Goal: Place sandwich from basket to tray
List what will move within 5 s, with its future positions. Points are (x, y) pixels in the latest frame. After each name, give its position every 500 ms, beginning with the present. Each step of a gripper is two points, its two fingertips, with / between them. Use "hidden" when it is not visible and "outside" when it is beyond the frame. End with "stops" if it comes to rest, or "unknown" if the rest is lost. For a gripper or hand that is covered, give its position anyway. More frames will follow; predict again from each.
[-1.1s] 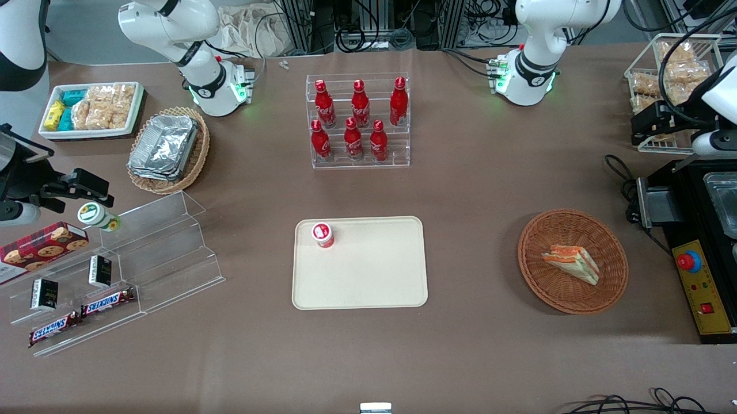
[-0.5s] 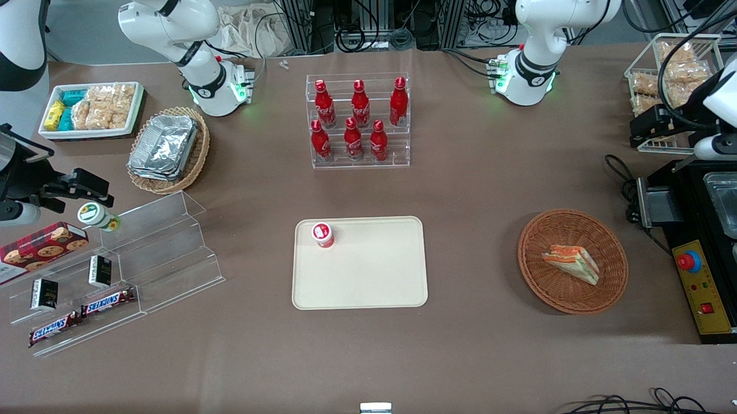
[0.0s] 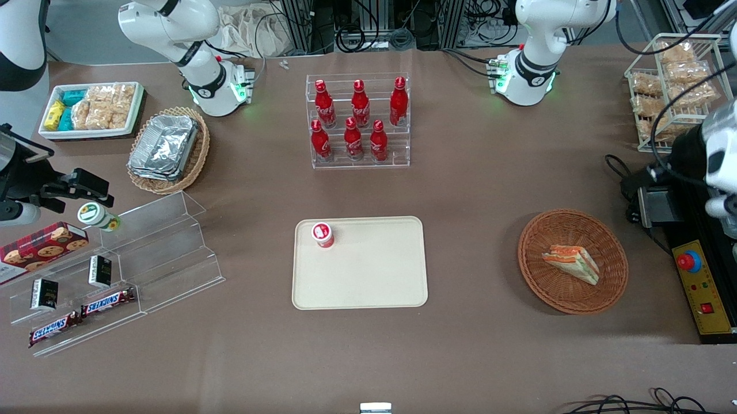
triangular sandwich: (573, 262) (573, 262) (573, 262) (574, 262) (574, 259) (575, 257) (588, 229) (536, 214) (456, 227) (422, 249) (414, 258)
gripper: (624, 188)/(664, 169) (611, 232)/(633, 202) (596, 252)/(610, 222) (588, 267)/(597, 236) (578, 272)/(587, 242) (575, 265)/(579, 252) (601, 224)/(606, 218) (532, 206)/(540, 204) (447, 207)/(453, 207) (412, 235)/(418, 235) (402, 248)/(425, 249)

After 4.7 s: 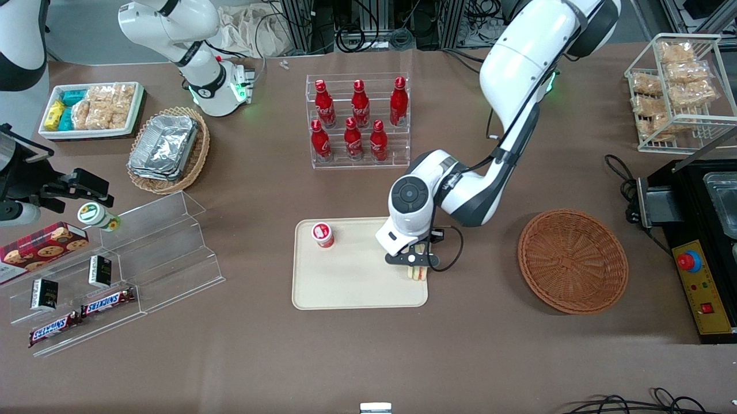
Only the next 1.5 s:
triangular sandwich: (416, 258) (412, 258) (411, 258) (395, 248)
gripper: (412, 244)/(422, 245) (397, 249)/(428, 251) (398, 253)/(430, 254) (451, 253)/(490, 247)

